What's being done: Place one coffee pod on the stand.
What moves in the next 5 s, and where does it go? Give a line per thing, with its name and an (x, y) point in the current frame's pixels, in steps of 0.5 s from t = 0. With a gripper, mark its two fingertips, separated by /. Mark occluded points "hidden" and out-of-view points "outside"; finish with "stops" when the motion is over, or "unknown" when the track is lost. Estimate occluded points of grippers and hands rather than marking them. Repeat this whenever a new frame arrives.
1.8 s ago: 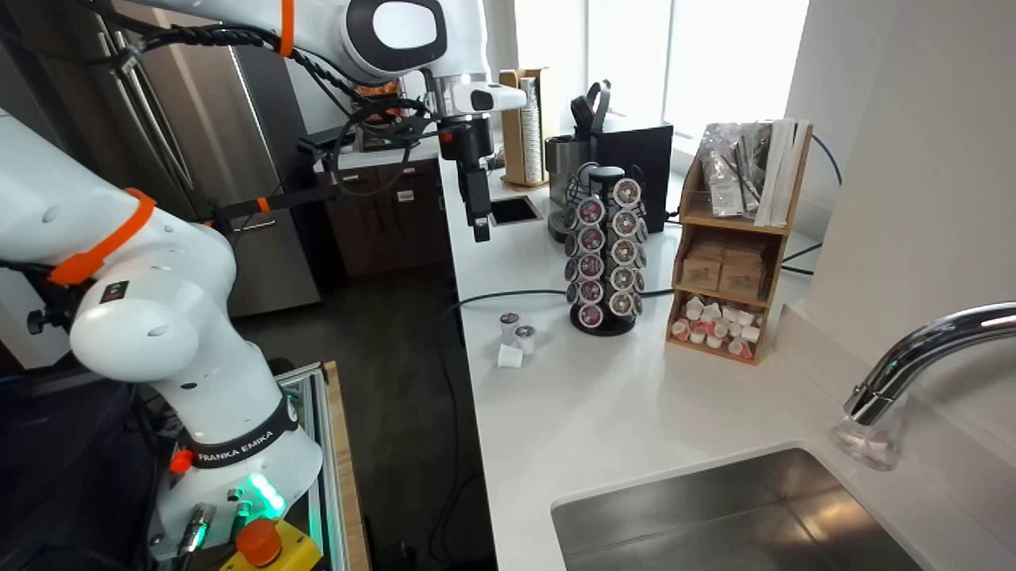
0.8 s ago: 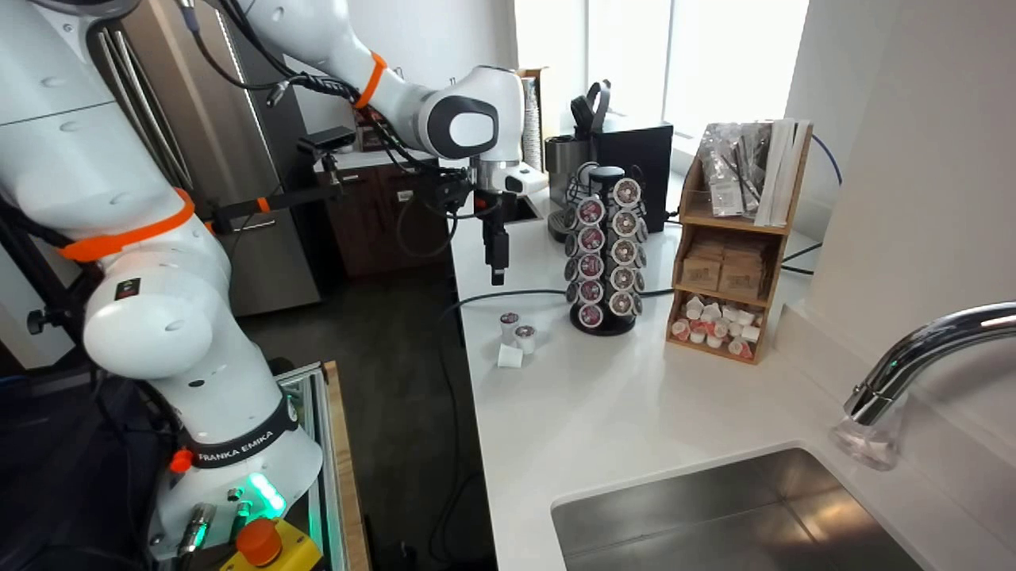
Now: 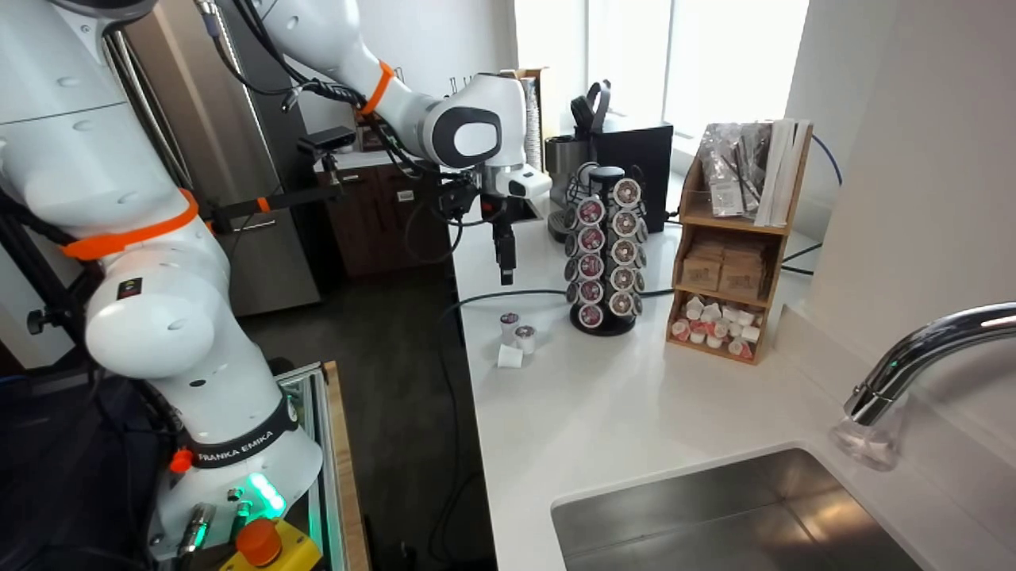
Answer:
white coffee pod with dark lid: (510, 328) (510, 328) (510, 328) (510, 328) (510, 328) (510, 328) (510, 328) (511, 326) (511, 325) (512, 309) (515, 283)
gripper: (508, 284)/(502, 264) (503, 291)/(506, 268) (490, 308)/(499, 285) (494, 311)/(506, 288) (496, 322)/(510, 300) (501, 327)/(516, 305) (502, 327)/(515, 306) (505, 326)/(516, 308) (506, 324)/(515, 307) (508, 322)/(515, 309) (504, 303)/(509, 291)

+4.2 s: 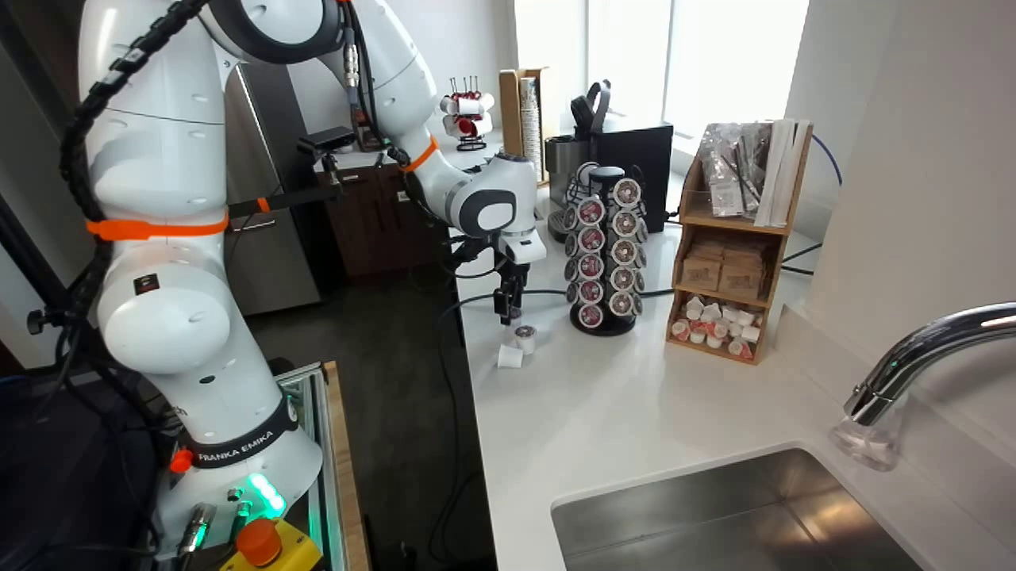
white coffee pod with dark lid: (511, 325) (513, 299) (516, 272) (518, 246) (529, 223) (539, 200) (547, 182) (551, 173) (552, 173) (557, 176) (561, 179)
gripper: (507, 324)/(516, 308) (507, 318)/(514, 305) (505, 288)/(508, 277) (513, 243)/(514, 235) (516, 229)/(516, 223) (535, 192)/(532, 189) (544, 168)/(540, 169) (546, 172)/(541, 175) (545, 171)/(539, 173) (552, 173)/(544, 175) (557, 178)/(549, 180)

